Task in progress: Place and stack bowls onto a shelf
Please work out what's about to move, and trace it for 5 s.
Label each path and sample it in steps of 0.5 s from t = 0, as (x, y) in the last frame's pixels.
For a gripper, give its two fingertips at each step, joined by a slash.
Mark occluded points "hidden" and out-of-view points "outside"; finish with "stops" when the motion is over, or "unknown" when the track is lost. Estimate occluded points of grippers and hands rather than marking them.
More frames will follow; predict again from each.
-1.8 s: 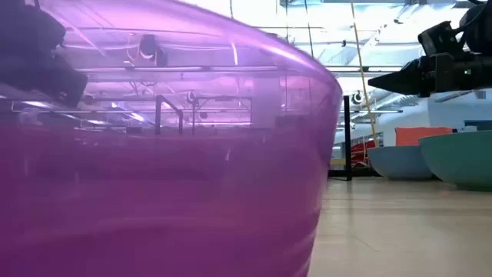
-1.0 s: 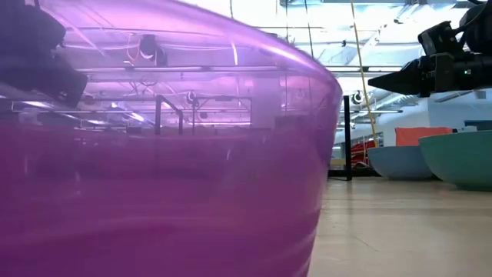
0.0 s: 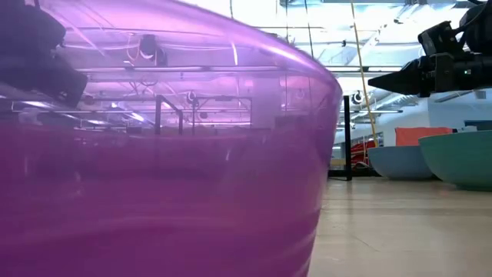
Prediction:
robot's left gripper: (84, 81)/(81, 80) (84, 81)/(81, 80) (91, 68)/(88, 66) (83, 26)/(81, 24) outside outside outside (155, 15)/(155, 12) (156, 32)/(156, 31) (197, 44)/(197, 34) (197, 115)/(189, 114)
robot's right gripper: (369, 94)/(369, 94) (369, 94)/(369, 94) (369, 94)/(369, 94) (369, 94)/(369, 94) (369, 94)/(369, 94) (369, 94)/(369, 94) (369, 93)/(369, 93) (368, 92)/(368, 92) (368, 90)/(368, 90) (368, 84)/(368, 84) (368, 77)/(368, 77)

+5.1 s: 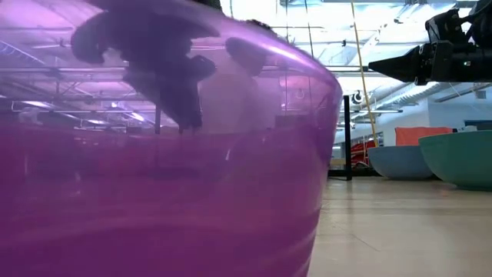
robot's left gripper: (198, 127)/(188, 127) (209, 127)/(199, 129) (214, 153)/(202, 157) (223, 171)/(217, 174) (248, 144)/(247, 144) (277, 76)/(277, 76) (287, 83)/(287, 83) (298, 120)/(298, 120) (295, 132)/(295, 132) (296, 142)/(297, 143) (302, 100)/(304, 100)

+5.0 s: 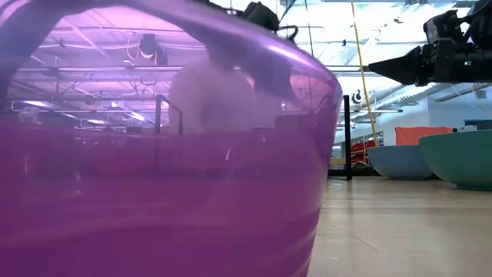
green bowl: (473, 159) (473, 159) (473, 159) (473, 159) (473, 159) (473, 159) (473, 157) (473, 157) (471, 158) (450, 160) (371, 117)
robot's left gripper: (302, 100)/(304, 100) (269, 61)/(269, 60) (212, 27)/(212, 25) (167, 30)/(167, 29) (154, 19)/(154, 18) (150, 15)/(150, 13) stops
robot's right gripper: (368, 78)/(368, 78) (371, 74)/(371, 74) (371, 37)/(371, 37) (394, 53)/(393, 54) (427, 94)/(424, 95) (428, 130)/(423, 131) (434, 153)/(427, 155) (425, 156)/(418, 157) (429, 165)/(421, 166) (407, 169)/(406, 169) (332, 116)/(332, 116)

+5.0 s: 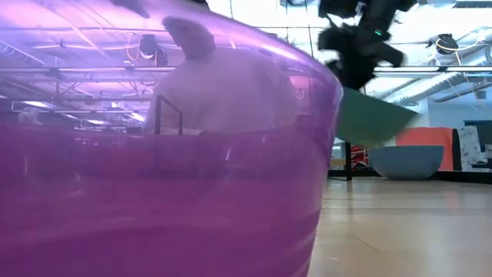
green bowl: (371, 117) (313, 117) (255, 116) (222, 117) (224, 119) (224, 122) (225, 126) (225, 128) (223, 132) (220, 137) (220, 137)
robot's left gripper: (149, 13)/(149, 12) (144, 16)/(144, 14) (144, 16)/(144, 14) (144, 16)/(144, 14) (144, 16)/(144, 14) (144, 16)/(144, 14) (144, 16)/(144, 14) (144, 16)/(145, 14) (144, 16)/(145, 14) (144, 16)/(145, 14) (135, 19)/(135, 17)
robot's right gripper: (332, 116)/(332, 116) (253, 85)/(253, 85) (227, 107)/(227, 107) (228, 122)/(228, 122) (230, 122)/(230, 122) (233, 126)/(233, 126) (232, 132)/(232, 132) (233, 132)/(233, 132) (229, 129)/(229, 128) (226, 125)/(226, 123) (230, 89)/(230, 88)

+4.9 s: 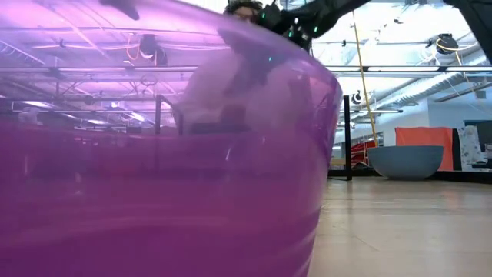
robot's left gripper: (138, 18)/(138, 17) (123, 11)/(123, 8) (90, 31)/(90, 29) (44, 71)/(46, 71) (43, 86)/(46, 85) (40, 86)/(44, 85) (7, 101)/(15, 100) outside outside (25, 140)/(26, 140) (131, 68)/(132, 68)
robot's right gripper: (227, 100)/(227, 98) (262, 63)/(261, 61) (287, 43)/(286, 41) (293, 36)/(291, 34) (293, 37)/(291, 35) (293, 37)/(291, 35) (294, 38)/(292, 36) (294, 38)/(292, 36) (294, 38)/(292, 36) (299, 34)/(297, 31) (313, 16)/(312, 14)

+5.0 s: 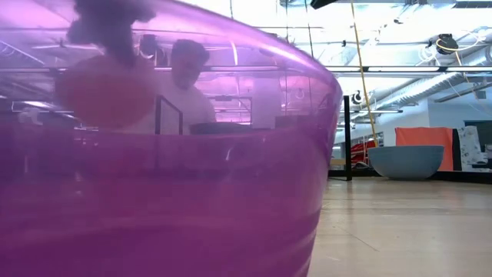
pink bowl: (107, 92) (163, 52) (211, 61) (216, 91) (217, 114) (214, 121) stops
robot's left gripper: (131, 68)/(132, 68) (180, 31)/(180, 31) (222, 45)/(223, 45) (228, 93)/(228, 93) (227, 106)/(227, 106) (224, 115)/(226, 115) (218, 80)/(220, 78) (166, 59)/(170, 59) (139, 79)/(145, 80) (103, 103)/(109, 106) (99, 108)/(106, 111)
robot's right gripper: (313, 16)/(312, 14) outside (335, 2)/outside (338, 5)/(337, 3) (340, 8)/(339, 6) stops

